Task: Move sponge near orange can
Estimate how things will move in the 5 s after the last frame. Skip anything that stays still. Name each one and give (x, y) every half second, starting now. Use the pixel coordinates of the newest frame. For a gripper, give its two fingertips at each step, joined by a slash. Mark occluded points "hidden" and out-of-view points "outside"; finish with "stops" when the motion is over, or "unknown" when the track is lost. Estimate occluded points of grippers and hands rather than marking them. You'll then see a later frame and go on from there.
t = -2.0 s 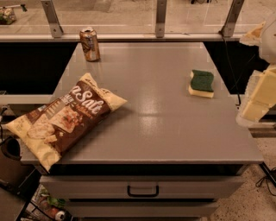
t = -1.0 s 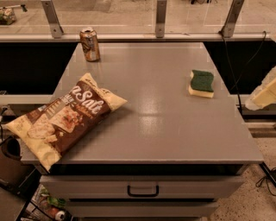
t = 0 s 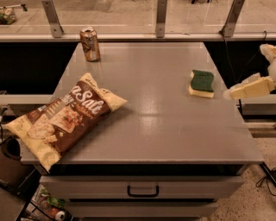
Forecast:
robot gripper: (225, 95)/(262, 47) (216, 98)/(255, 57) (204, 97)/(242, 64) (201, 98)/(240, 67) (198, 99)/(236, 70) (194, 100)/(231, 73) (190, 102)/(226, 77) (189, 100)/(222, 79) (189, 96)/(215, 80) (190, 93)/(210, 81) (190, 91)/(208, 80)

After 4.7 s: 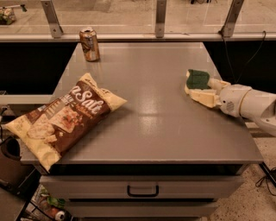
green and yellow sponge: (198, 82) (197, 81) (196, 79) (193, 64) (188, 46) (174, 36) (157, 35) (145, 37) (134, 41) (126, 45) (121, 48)
robot gripper: (191, 92)/(209, 82) (190, 90)/(208, 80) (189, 88)/(207, 78) (187, 74)/(205, 61) (182, 57)/(201, 43) (168, 45)/(186, 32) (152, 43)/(169, 31) (140, 45)/(155, 34) (129, 49)/(144, 37) (120, 52)/(136, 42) (116, 55)/(131, 46)

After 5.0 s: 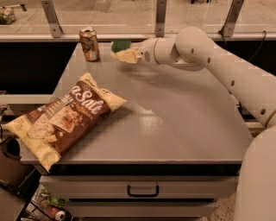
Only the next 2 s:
green and yellow sponge: (121, 48) (120, 48) (119, 48) (116, 51) (113, 55)
robot gripper: (116, 55)/(131, 46) (114, 54)/(129, 45) (113, 55)/(128, 46) (110, 58)/(129, 46) (107, 65)/(137, 43)

